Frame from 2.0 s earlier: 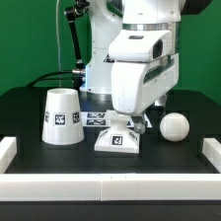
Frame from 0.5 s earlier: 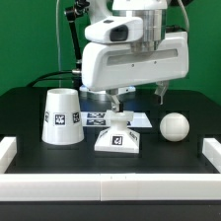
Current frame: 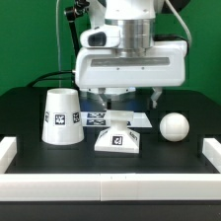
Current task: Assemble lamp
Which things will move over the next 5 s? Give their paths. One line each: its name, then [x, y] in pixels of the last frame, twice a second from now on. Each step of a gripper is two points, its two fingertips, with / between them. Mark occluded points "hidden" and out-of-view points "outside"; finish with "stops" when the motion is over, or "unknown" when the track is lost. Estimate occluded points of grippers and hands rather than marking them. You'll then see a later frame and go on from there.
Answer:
white lamp base: [118, 133] [118, 133] [118, 133] [118, 133] [118, 134] [125, 138] [153, 148] [181, 158] [195, 160] [192, 161] [193, 161]
gripper: [112, 109]/[148, 108] [105, 111]/[141, 110] [100, 114]/[135, 114] [99, 119]/[135, 118] [103, 119]/[131, 118] [109, 123]/[137, 122] [143, 133]/[174, 131] [170, 142]/[202, 139] [179, 140]/[212, 137] [175, 140]/[217, 137] [171, 118]/[214, 116]

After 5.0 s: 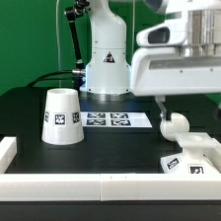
white lamp bulb: [174, 127] [174, 127] [174, 127] [174, 127] [174, 127] [174, 127] [174, 127] [174, 127] [172, 126] [170, 125] [160, 103]
gripper: [171, 118]/[214, 116] [152, 111]/[191, 111] [151, 113]/[189, 113] [156, 114]/[191, 115] [154, 113]/[188, 115] [158, 114]/[193, 115] [156, 116]/[190, 118] [160, 125]/[193, 127] [159, 130]/[192, 133] [158, 131]/[186, 133] [149, 110]/[177, 111]

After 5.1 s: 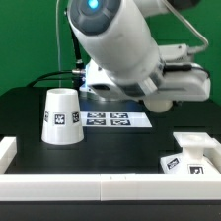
white lamp bulb: [158, 98] [159, 100] [159, 91] [160, 92] [174, 83] [194, 77] [197, 86] [200, 97] [197, 103] [196, 106] [196, 108]
gripper: [146, 104]/[175, 104] [146, 107]/[176, 107] [143, 89]/[176, 86] [144, 91]/[178, 88] [150, 83]/[187, 80] [174, 72]/[214, 67] [182, 81]/[219, 76] [182, 88]/outside [179, 94]/[218, 91] [180, 101]/[218, 98] [182, 101]/[219, 97]

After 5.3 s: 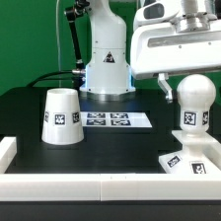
white lamp bulb: [196, 109] [196, 109] [196, 109] [195, 109] [194, 109] [196, 109] [201, 108] [200, 108] [202, 108] [200, 109] [200, 109]
gripper: [179, 101]/outside [179, 91]/outside [174, 93]/[219, 89] [168, 99]/[213, 94] [175, 100]/[219, 96] [175, 101]/[219, 97] [185, 99]/outside [187, 99]/outside [190, 99]/outside [190, 99]/outside [184, 101]/outside

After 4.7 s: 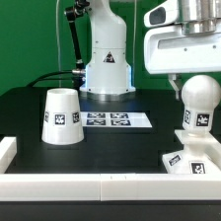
gripper: [187, 100]/outside [183, 101]/outside [187, 101]/outside [192, 101]/[216, 95] [200, 104]/[204, 96] [203, 107]/[199, 98] [201, 106]/[198, 99] [188, 105]/[204, 101] [183, 104]/[211, 102] [181, 103]/[216, 103] [179, 103]/[217, 104]

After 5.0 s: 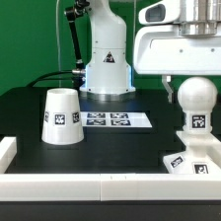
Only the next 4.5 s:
gripper: [179, 103]/[217, 104] [187, 103]/[219, 106] [184, 103]/outside [183, 106]/outside [183, 107]/outside [193, 109]/[213, 102] [207, 109]/[203, 102] [207, 109]/[199, 103] [204, 109]/[200, 103] [190, 109]/[207, 104]

